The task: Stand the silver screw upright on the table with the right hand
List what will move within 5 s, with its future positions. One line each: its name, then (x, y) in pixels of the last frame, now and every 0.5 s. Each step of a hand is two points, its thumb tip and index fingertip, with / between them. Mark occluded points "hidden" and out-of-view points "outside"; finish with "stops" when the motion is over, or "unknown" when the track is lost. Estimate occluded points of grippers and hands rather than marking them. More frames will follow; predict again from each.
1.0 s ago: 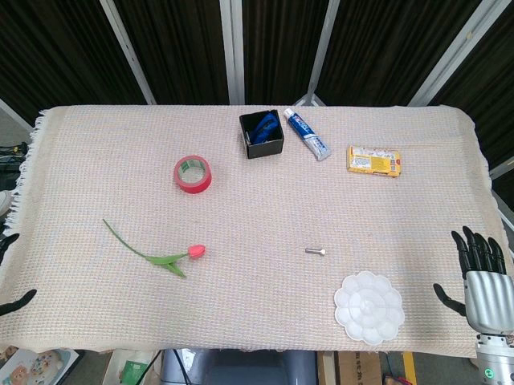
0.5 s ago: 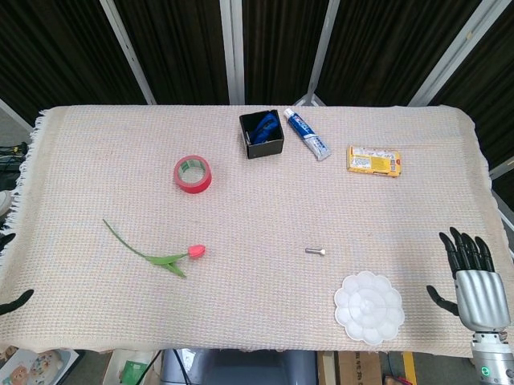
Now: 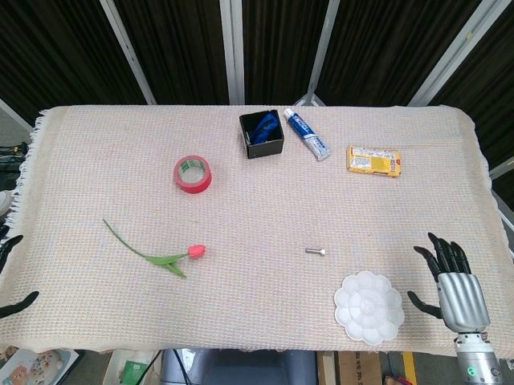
right robot hand: (410, 293)/(415, 248) (375, 269)/(377, 234) (332, 258)/(331, 230) (311, 254)/(311, 232) (307, 257)/(308, 237) (308, 254)/(309, 239) (308, 254)/(309, 241) (307, 256)/(308, 244) stops

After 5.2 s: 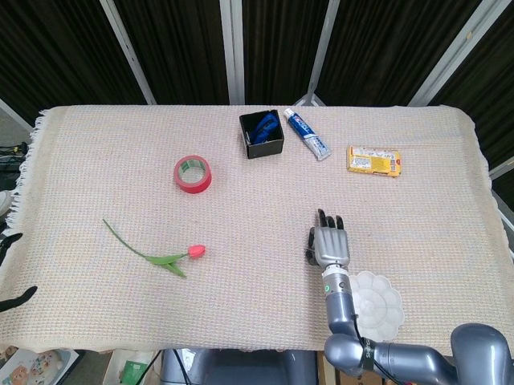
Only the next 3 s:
right robot hand: (308, 253)/(310, 246) (307, 245)/(309, 238) (312, 243)/(316, 237) (313, 244)/(316, 237) (316, 247)/(318, 229) (341, 251)/(344, 214) (372, 253)/(377, 205)

